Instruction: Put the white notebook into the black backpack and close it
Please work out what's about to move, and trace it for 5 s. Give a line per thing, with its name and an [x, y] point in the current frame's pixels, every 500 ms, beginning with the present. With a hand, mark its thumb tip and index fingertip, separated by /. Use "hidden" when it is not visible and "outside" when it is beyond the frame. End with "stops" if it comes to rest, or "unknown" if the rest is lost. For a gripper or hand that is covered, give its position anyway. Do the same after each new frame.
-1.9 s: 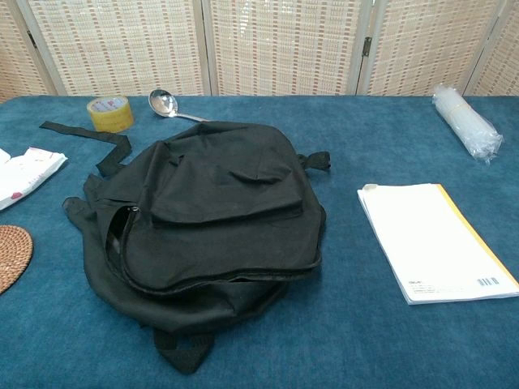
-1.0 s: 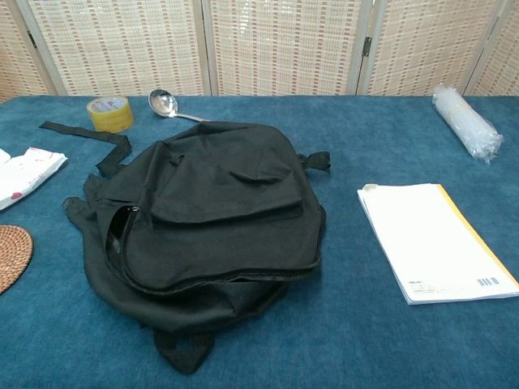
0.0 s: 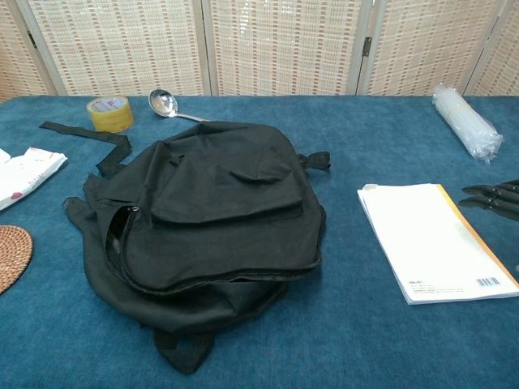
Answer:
white notebook with yellow spine: [435, 241] [429, 240] [418, 235] [400, 226] [378, 215] [354, 200] [335, 191] [331, 191] [330, 189] [331, 184] [356, 166]
right robot hand: [517, 268]/[460, 203] [502, 274]/[445, 211] [489, 273]/[432, 209] [466, 265]/[413, 201] [433, 250]/[388, 188] [402, 228]/[356, 173] [375, 214]/[333, 167] [367, 215]/[337, 183] [363, 213]/[349, 195] [365, 206]/[358, 195] [395, 159]/[394, 149]

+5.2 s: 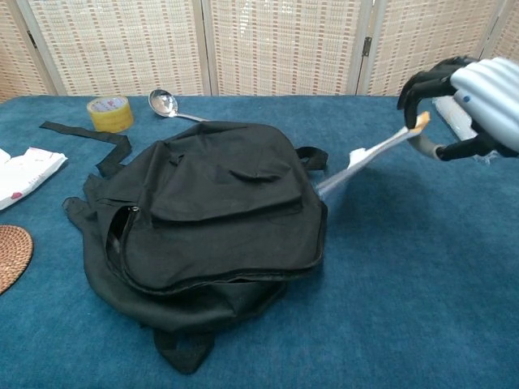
white notebook with yellow spine: [369, 157] [462, 58] [483, 47] [487, 53] [487, 58] [489, 61] [491, 62] [492, 60] [492, 58] [494, 53] [470, 27]
left robot hand: outside [24, 222]/[80, 148] [106, 278]/[172, 215] [144, 291]/[201, 239] [166, 277]/[202, 239] [173, 266]/[197, 236] [180, 263]/[191, 246] [185, 256]/[187, 246] [179, 232]/[177, 224] [168, 190]/[165, 182] [173, 126]/[169, 118]

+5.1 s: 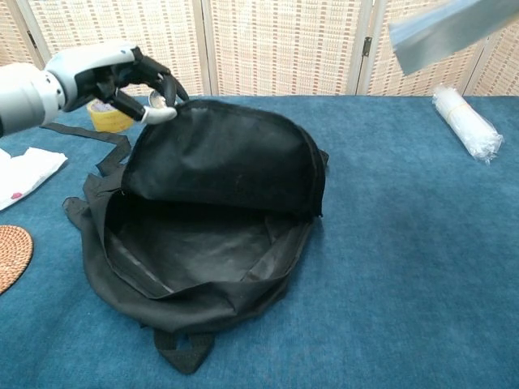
white notebook with yellow spine: [464, 21] [364, 35] [233, 111] [164, 178] [154, 223] [176, 231] [181, 221] [182, 214] [192, 217] [198, 220] [198, 220]
black backpack: [203, 218] [202, 208] [202, 207] [202, 208] [201, 208] [201, 208] [201, 208] [201, 208] [200, 208] [200, 210] [201, 219]
left robot hand: [174, 113]/[171, 105] [188, 83]/[186, 76] [190, 80]/[188, 74] [187, 84]/[184, 78] [183, 87]/[181, 81] [178, 87]/[176, 81] [176, 86]/[174, 80] [173, 86]/[171, 80] [169, 87]/[168, 80] [167, 94]/[170, 86] [139, 96]/[147, 79]
right robot hand: outside [420, 6]/[405, 0] [323, 68]/[316, 47] [229, 147]/[227, 122] [198, 205]/[196, 190] [224, 226]/[222, 214] [228, 216]/[225, 206] [229, 205]/[207, 177] [257, 204]/[202, 141] [323, 207]/[263, 127] [427, 182]/[384, 83]

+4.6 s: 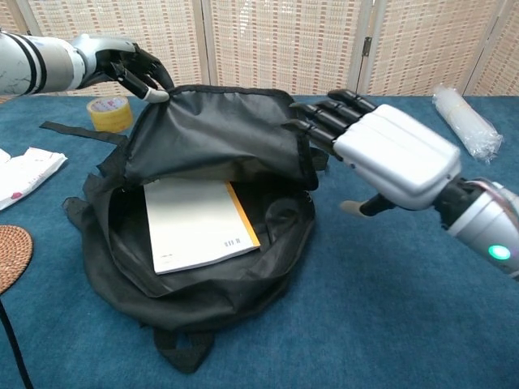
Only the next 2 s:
black backpack: [200, 211] [201, 221] [202, 226] stops
left robot hand: [167, 96]/[171, 88] [133, 95]/[141, 76] [76, 91]/[91, 67] [21, 85]/[42, 64] outside
right robot hand: [342, 206]/[282, 125] [449, 175]/[409, 73] [513, 157]/[486, 41] outside outside

